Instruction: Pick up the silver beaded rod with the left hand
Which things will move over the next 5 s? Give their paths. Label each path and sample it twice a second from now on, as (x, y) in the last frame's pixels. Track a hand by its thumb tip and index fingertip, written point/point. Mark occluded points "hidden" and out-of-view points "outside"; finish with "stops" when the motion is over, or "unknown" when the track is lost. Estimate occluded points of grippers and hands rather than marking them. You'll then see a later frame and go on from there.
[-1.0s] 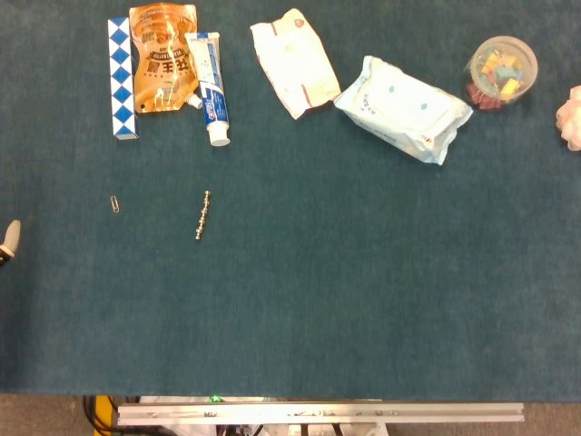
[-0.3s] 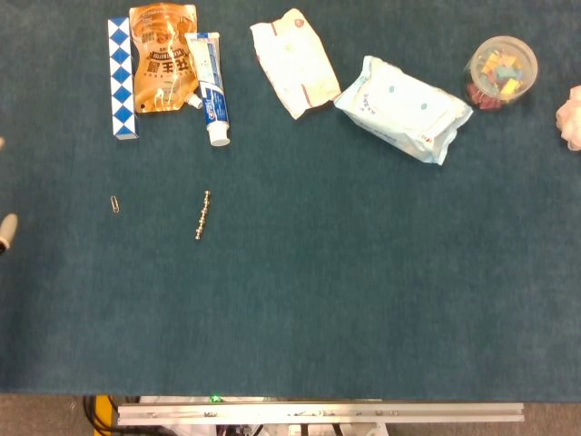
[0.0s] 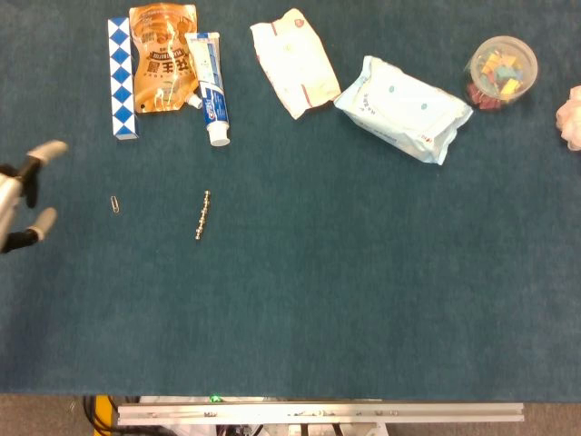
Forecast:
silver beaded rod: (202, 215) (202, 215) (202, 215) (202, 215) (202, 214) (196, 204) (189, 189) (186, 186) stops
left robot hand: (51, 211)/(64, 146) (117, 206)/(140, 188) (179, 215)/(202, 202) (189, 231)/(211, 219) (188, 239)/(207, 229) (174, 229)/(191, 217) (162, 207)/(178, 193) (167, 194)/(179, 177) (175, 189)/(182, 174) stops

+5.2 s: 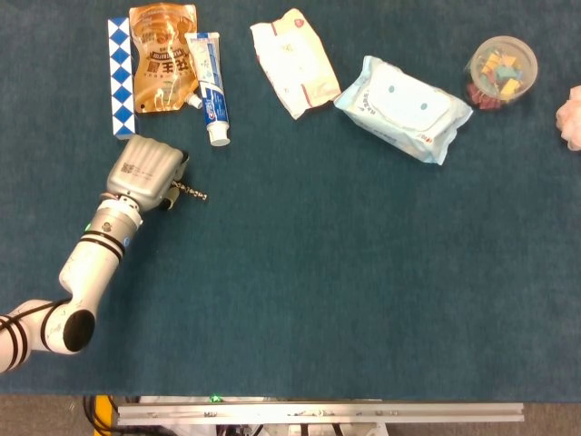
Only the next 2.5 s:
silver beaded rod: (184, 188) (185, 186) (185, 182) (178, 175) (150, 173) (120, 181)
left robot hand: (175, 189)/(178, 178) (176, 189)/(177, 178) (176, 187)/(175, 177) (168, 181)/(167, 171) (139, 180)/(138, 170) (108, 189)/(107, 178)

